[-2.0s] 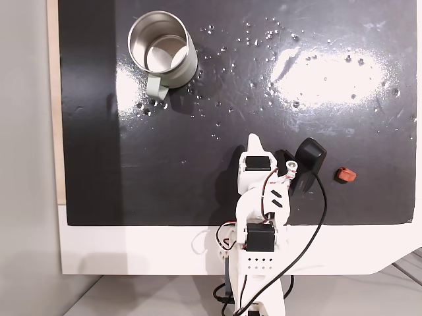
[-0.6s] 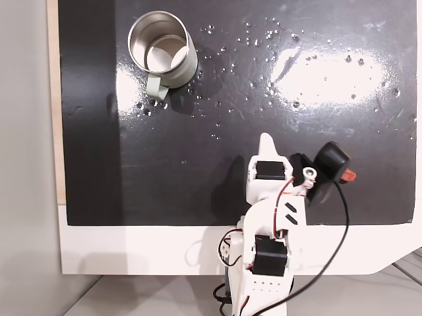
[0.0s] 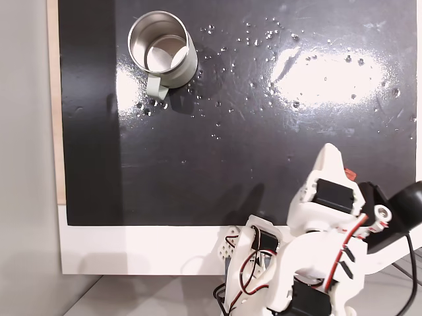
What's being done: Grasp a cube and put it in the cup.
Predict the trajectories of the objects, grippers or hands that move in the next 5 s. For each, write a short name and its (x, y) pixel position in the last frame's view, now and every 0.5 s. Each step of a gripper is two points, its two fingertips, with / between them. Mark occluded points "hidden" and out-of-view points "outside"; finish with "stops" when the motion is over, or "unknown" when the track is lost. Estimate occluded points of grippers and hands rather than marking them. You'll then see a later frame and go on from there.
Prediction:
gripper: (330, 146)/(330, 145) (367, 159)/(367, 159) (366, 186)/(366, 186) (361, 199)/(361, 199) (353, 201)/(353, 201) (348, 206)/(348, 206) (352, 203)/(361, 197) (353, 201)/(381, 180) (348, 191)/(372, 170) (341, 187)/(362, 166) (336, 187)/(357, 167)

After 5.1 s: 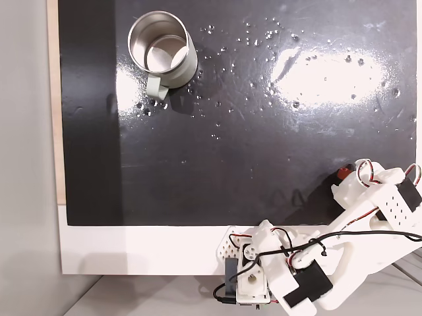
small red cube: (346, 174) (346, 173) (338, 181) (334, 186) (329, 183) (330, 167) (332, 152) (331, 134) (311, 97) hidden hidden
gripper: (335, 187)/(356, 167) (332, 187)/(350, 169) (332, 191)/(341, 181) (332, 192)/(336, 188) (327, 190)/(331, 187) (335, 184)/(339, 180) (343, 170)/(348, 165) (331, 139)/(336, 133) (313, 101)/(318, 95) (269, 69)/(272, 62) (200, 57)/(200, 50)

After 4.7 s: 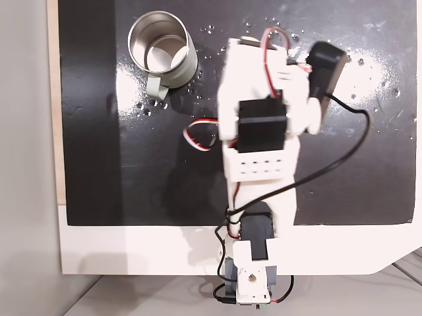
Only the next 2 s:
gripper: (234, 63)/(236, 55) (189, 48)/(188, 40) (169, 36)/(167, 29) (155, 41)/(153, 34) (158, 46)/(150, 18)

